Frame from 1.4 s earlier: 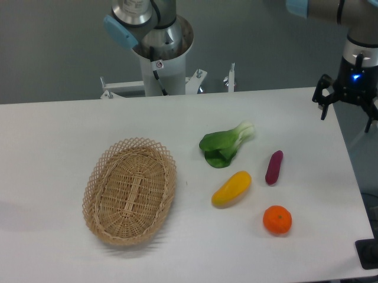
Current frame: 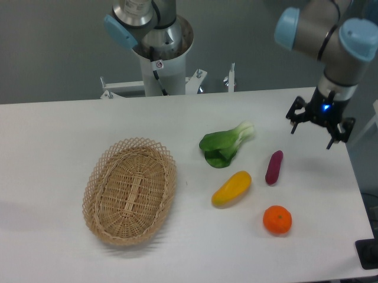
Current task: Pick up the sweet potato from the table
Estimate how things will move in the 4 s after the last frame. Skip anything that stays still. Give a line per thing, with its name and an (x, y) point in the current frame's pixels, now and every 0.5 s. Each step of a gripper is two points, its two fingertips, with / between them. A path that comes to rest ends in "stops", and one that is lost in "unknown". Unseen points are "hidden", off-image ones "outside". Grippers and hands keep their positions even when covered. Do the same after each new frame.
purple sweet potato: (274, 167) (274, 167) (274, 167) (274, 167) (274, 168) (280, 167) (283, 167) (274, 173) (253, 182)
gripper: (326, 145)/(294, 132) (306, 164)/(276, 152) (289, 174)/(261, 161) (288, 171)/(261, 159) (284, 170)/(268, 163) (285, 170)/(272, 164) (302, 164)/(288, 159) (285, 171)/(268, 167) (257, 183)/(240, 179)

